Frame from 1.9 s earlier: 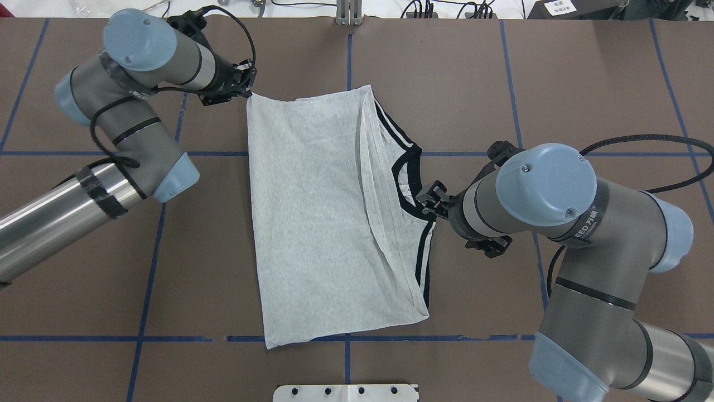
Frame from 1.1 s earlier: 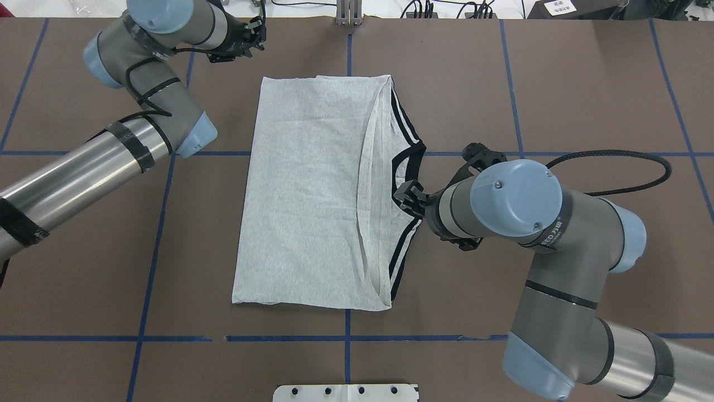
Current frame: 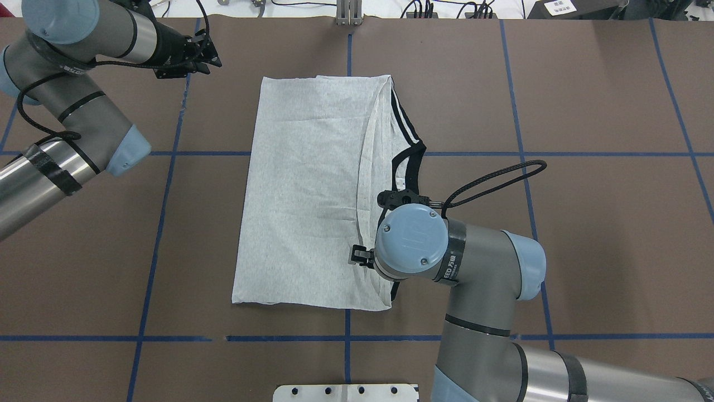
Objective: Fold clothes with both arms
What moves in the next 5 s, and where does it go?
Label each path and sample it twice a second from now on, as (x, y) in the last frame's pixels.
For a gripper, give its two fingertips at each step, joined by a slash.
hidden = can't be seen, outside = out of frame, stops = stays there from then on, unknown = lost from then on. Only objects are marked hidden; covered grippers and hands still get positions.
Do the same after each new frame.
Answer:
grey T-shirt with black trim: (324, 193) (324, 193) (324, 193) (324, 193) (324, 193) (324, 193) (325, 193) (325, 193) (327, 194) (332, 198) (339, 204)
robot's left gripper: (208, 71)/(219, 64) (208, 70)/(219, 63) (206, 73)/(217, 66) (204, 75)/(215, 68) (202, 76)/(213, 68) (198, 78)/(209, 71) (197, 78)/(208, 71) (193, 80)/(204, 73) (192, 81)/(203, 74) (198, 86)/(209, 78) (257, 170)/(271, 157)
robot's right gripper: (366, 267)/(410, 271) (371, 272)/(414, 270) (400, 269)/(444, 265) (372, 255)/(416, 270) (352, 256)/(384, 287) (352, 274)/(383, 305) (356, 276)/(386, 305) (362, 281)/(384, 302) (372, 291)/(375, 294) (388, 284)/(391, 287) (402, 286)/(405, 289)

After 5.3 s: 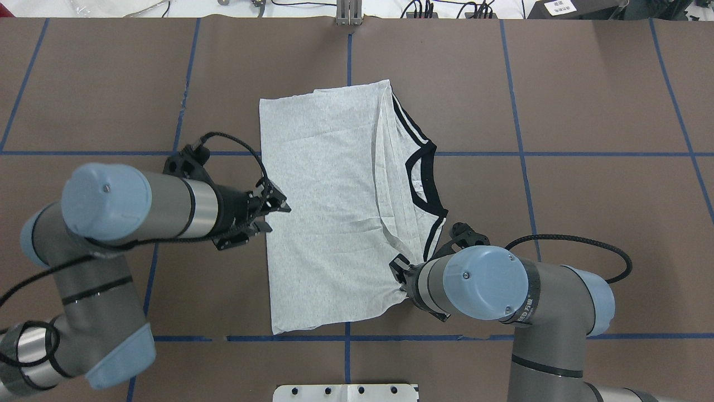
grey T-shirt with black trim: (343, 207) (343, 207) (343, 208) (343, 208) (343, 208) (343, 209) (345, 210) (346, 211) (347, 199) (349, 180) (350, 175)
robot's left gripper: (270, 224)/(287, 205) (269, 295)/(284, 275) (267, 325)/(283, 304) (267, 336)/(282, 317) (273, 331)/(279, 322) (277, 327)/(277, 326) (276, 331)/(276, 331) (275, 325)/(276, 324) (265, 246)/(265, 246) (260, 167)/(260, 167) (261, 144)/(262, 144)
robot's right gripper: (405, 287)/(408, 290) (404, 288)/(407, 291) (402, 289)/(405, 292) (402, 290)/(405, 293) (402, 290)/(405, 293) (402, 292)/(405, 295) (401, 294)/(404, 297) (410, 297)/(413, 301) (405, 226)/(408, 230) (400, 165)/(402, 169) (391, 145)/(394, 148)

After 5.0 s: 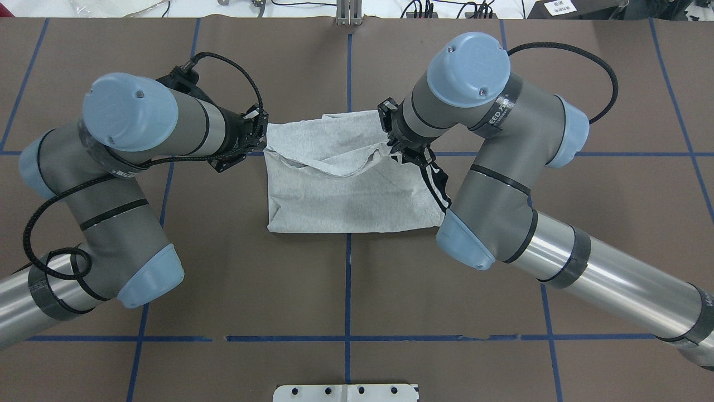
robot's left gripper: (261, 144)/(262, 144) (249, 121)/(251, 118) (225, 97)/(237, 86) (170, 84)/(186, 80) (24, 56)/(43, 61) outside outside outside outside outside outside
robot's right gripper: (391, 145)/(394, 148) (386, 124)/(396, 134) (414, 70)/(446, 95) (492, 63)/(529, 80) (609, 81)/(651, 86) outside outside outside stops

